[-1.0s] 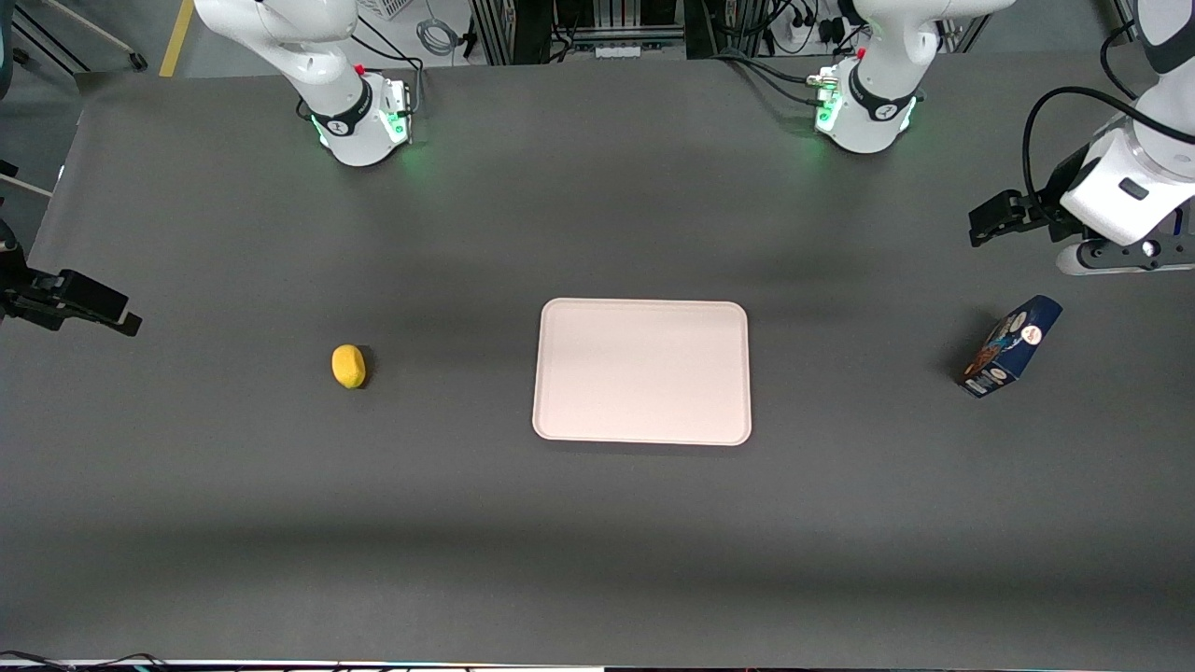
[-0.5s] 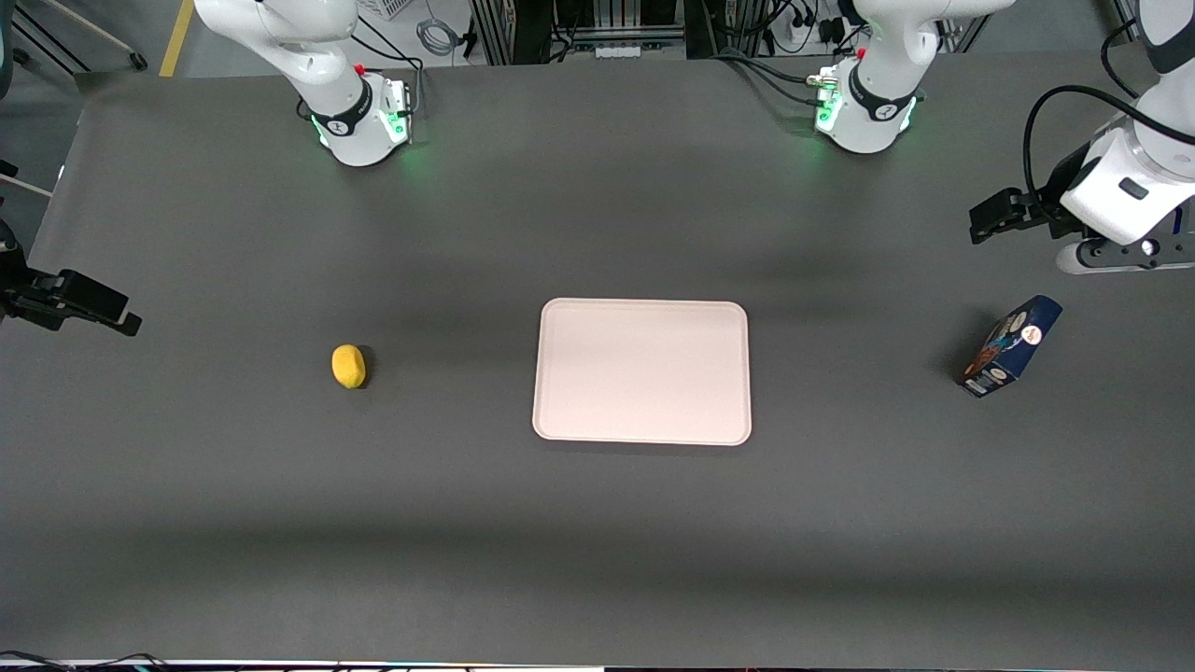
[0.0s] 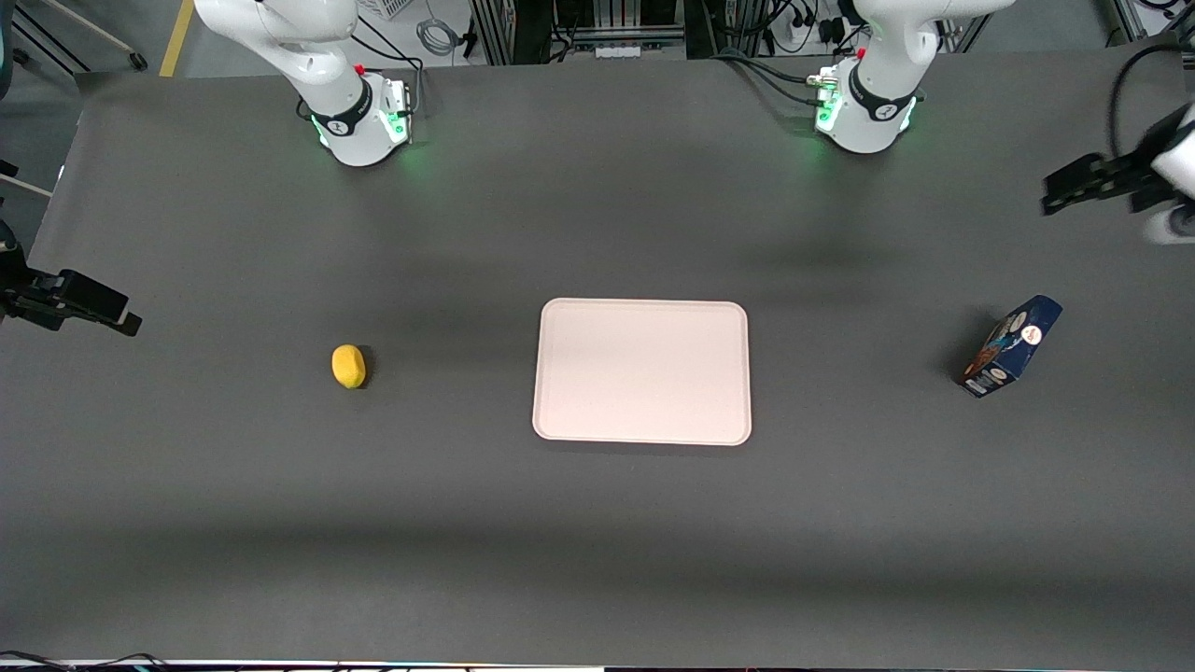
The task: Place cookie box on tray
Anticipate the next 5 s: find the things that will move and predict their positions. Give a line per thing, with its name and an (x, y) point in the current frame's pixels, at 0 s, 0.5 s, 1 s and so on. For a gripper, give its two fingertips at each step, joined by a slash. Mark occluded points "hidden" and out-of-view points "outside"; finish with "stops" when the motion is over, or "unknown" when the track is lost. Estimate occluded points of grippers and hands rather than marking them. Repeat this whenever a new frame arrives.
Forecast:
blue cookie box: (1010, 345) (1010, 345) (1010, 345) (1010, 345) (1009, 344) (1016, 338) (1000, 317) (819, 324) (757, 371) (736, 382) (734, 383)
right gripper: (1044, 207)/(1046, 183) (1056, 248)/(1058, 225) (1015, 315)/(1011, 293) (998, 347)/(988, 326) (998, 349)/(989, 330) (1011, 342)/(1006, 323) (1003, 324)/(1001, 307) (810, 334)/(807, 317) (745, 376)/(744, 361) (716, 387)/(716, 373) (733, 388)/(734, 372)

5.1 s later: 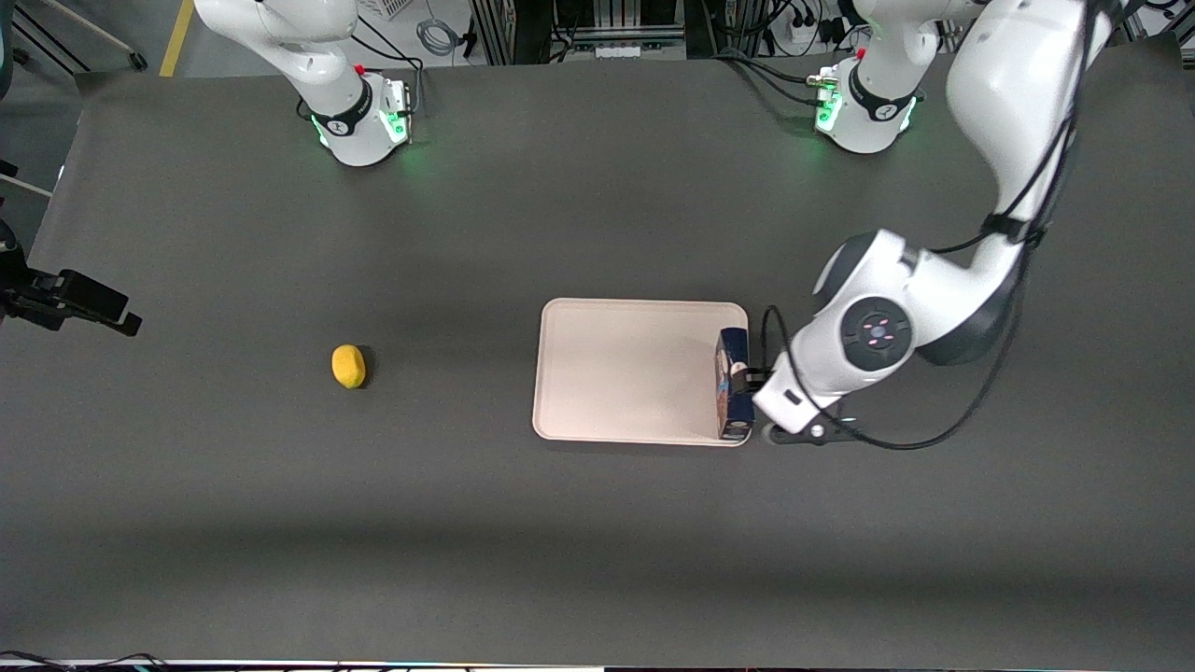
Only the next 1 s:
blue cookie box: (734, 383) (676, 390) (676, 390)
right gripper: (739, 388)/(741, 371) (938, 316)/(936, 297) (1033, 284)/(1034, 261)

